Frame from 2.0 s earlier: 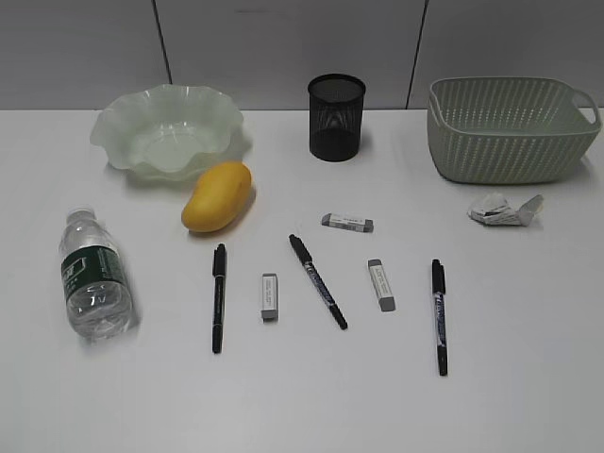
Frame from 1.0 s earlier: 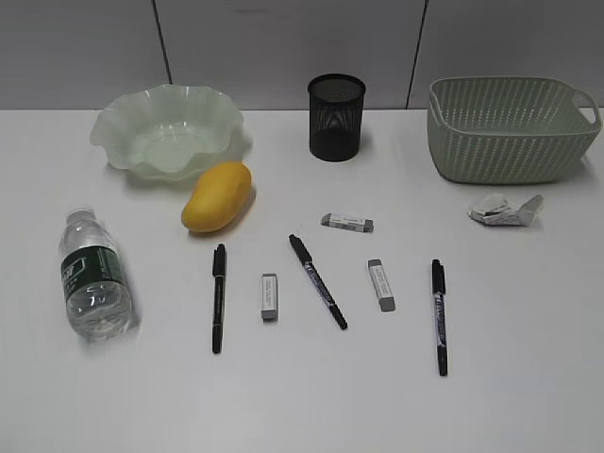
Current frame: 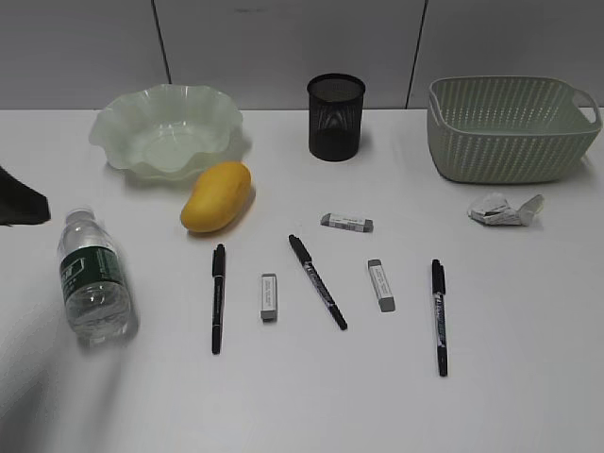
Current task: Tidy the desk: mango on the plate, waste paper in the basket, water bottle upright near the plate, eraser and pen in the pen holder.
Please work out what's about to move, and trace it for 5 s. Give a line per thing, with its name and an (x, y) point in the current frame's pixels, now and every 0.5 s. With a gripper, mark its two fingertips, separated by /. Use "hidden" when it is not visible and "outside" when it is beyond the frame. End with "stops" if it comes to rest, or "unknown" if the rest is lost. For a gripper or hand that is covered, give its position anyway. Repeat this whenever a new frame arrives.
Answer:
yellow mango: (217, 196) (217, 196) (222, 194) (224, 194) (222, 96) (175, 93) (169, 125) (176, 136) stops
robot's left gripper: outside/(27, 210) (78, 204)/(135, 188) (198, 192)/(245, 198) (204, 207)/(246, 214) (209, 141)/(248, 144) (137, 118)/(176, 117) (138, 124)/(182, 125) (90, 62)/(139, 66) outside outside outside

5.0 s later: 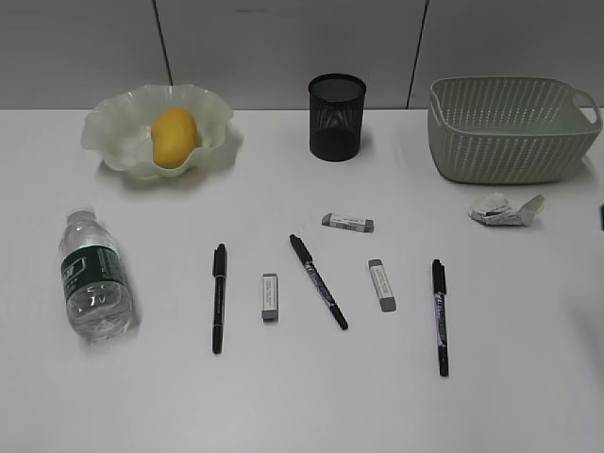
crumpled waste paper: (506, 210) (505, 212) (509, 214) (537, 168) (532, 95) (529, 135) stops
water bottle with green label: (94, 274) (94, 274) (94, 274) (94, 274) (94, 274) (94, 274) (94, 274) (94, 274) (94, 274) (94, 274) (91, 246)
robot's left gripper: outside outside outside outside outside outside outside outside outside/(49, 213) (42, 236)/(106, 215) (70, 255)/(111, 241)
robot's right gripper: outside (499, 189)/(546, 198) (513, 212)/(518, 213) (554, 150)/(555, 150) (524, 67)/(550, 68) (567, 113)/outside outside stops

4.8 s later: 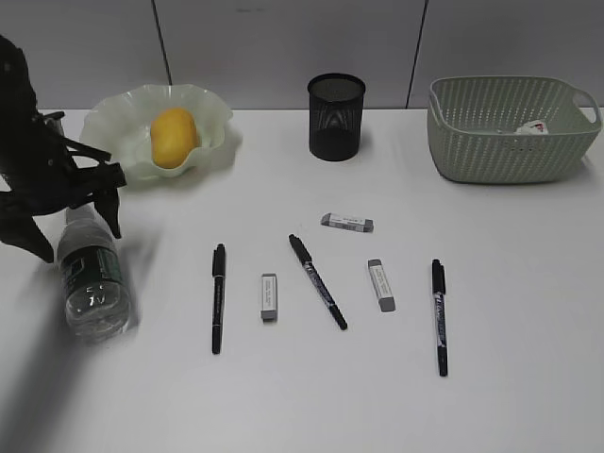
water bottle with green label: (94, 274) (86, 205) (81, 157) (91, 145) (109, 170) (112, 184) stops
robot's left gripper: (50, 254)/(111, 233) (65, 195)/(105, 189) (72, 144)/(109, 144) (72, 107)/(110, 117) (100, 149)/(134, 157) (87, 175)/(134, 185) (36, 63)/(95, 76) outside outside stops
robot's right gripper: outside outside outside outside outside outside outside outside outside (582, 296)/outside (431, 263)/(476, 267)

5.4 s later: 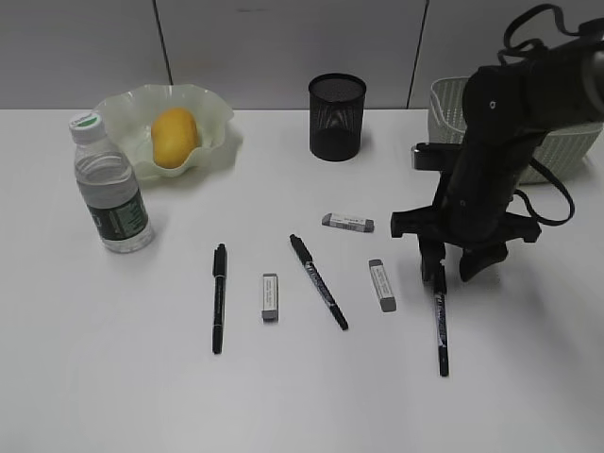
black marker pen: (440, 317) (445, 251) (401, 125) (356, 89) (327, 81) (330, 114) stops
black marker pen: (218, 298) (218, 298) (218, 298) (218, 298) (218, 298) (218, 298) (218, 298) (218, 298) (218, 298) (209, 299) (206, 283)
robot's left gripper: outside outside outside outside outside outside outside outside/(41, 229) (180, 249)/(225, 245) (204, 265)/(239, 264) (209, 263)/(219, 263)
robot's right gripper: (424, 271)/(459, 273) (437, 261)/(449, 261) outside outside (338, 9)/(381, 0) (549, 196)/(600, 180) outside stops

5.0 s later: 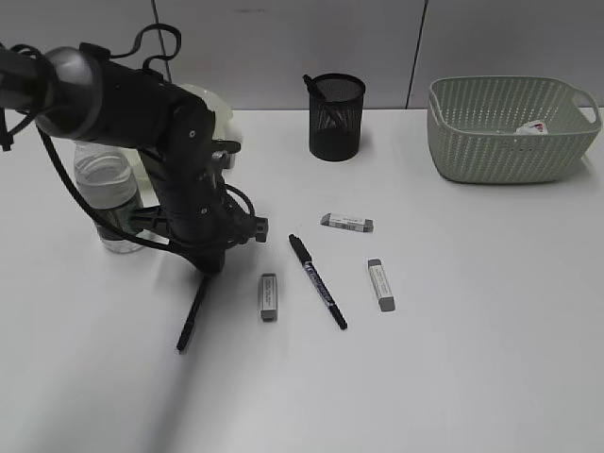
black marker pen: (198, 300) (290, 85) (321, 15) (329, 39) (337, 63) (339, 73) (337, 74) (338, 87) (342, 106) stops
robot's left gripper: (207, 264)/(217, 265) (287, 50)/(296, 50) outside outside outside/(349, 0) outside outside/(352, 1) outside/(358, 3) outside outside/(281, 4) outside

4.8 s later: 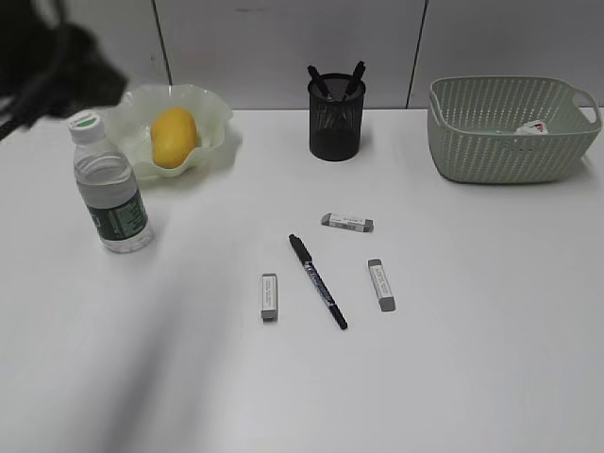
black marker pen: (318, 281) (318, 281) (318, 281) (318, 281) (318, 281) (323, 281) (335, 188) (348, 73) (352, 24) (343, 73) (337, 107)
robot's left gripper: (70, 73)/(112, 89) outside stops
robot's right gripper: outside outside outside (378, 212)/(411, 204) (302, 242)/(329, 230) (297, 265)/(320, 252) (299, 148)/(309, 144) outside outside (356, 3)/(394, 1) (495, 145)/(540, 134)

